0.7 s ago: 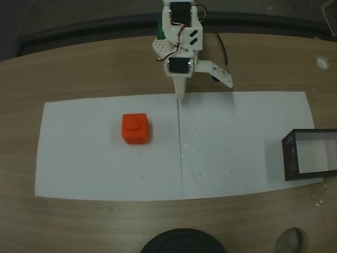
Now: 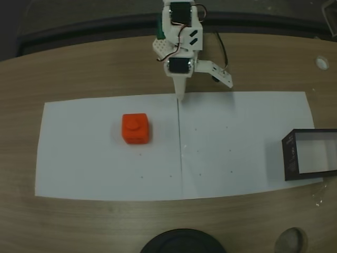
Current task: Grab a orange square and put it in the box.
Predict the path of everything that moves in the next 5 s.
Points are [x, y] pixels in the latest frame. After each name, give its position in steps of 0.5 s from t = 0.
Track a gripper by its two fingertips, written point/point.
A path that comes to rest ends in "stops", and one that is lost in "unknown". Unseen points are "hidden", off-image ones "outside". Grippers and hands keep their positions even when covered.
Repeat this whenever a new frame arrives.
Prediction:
orange cube: [135, 129] [135, 129] [135, 129] [135, 129] [136, 129] [137, 129] [150, 131] [219, 134] [287, 136] [320, 134] [328, 129]
gripper: [181, 108]/[181, 108] [183, 108]/[183, 108] [137, 93]/[146, 99] [134, 109]/[145, 101] [128, 133]/[141, 114] [127, 141]/[140, 120] [128, 143]/[136, 129] [171, 157]/[172, 143] [328, 131]/[313, 128] outside/[331, 139] outside

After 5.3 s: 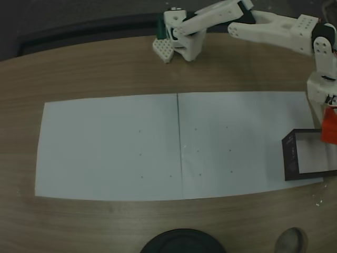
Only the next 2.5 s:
orange cube: [333, 126] [322, 141] [312, 156] [306, 164] [307, 162] [307, 161]
gripper: outside [335, 148]/[320, 141] [222, 119]/[222, 119] outside outside [179, 46]/[179, 46]

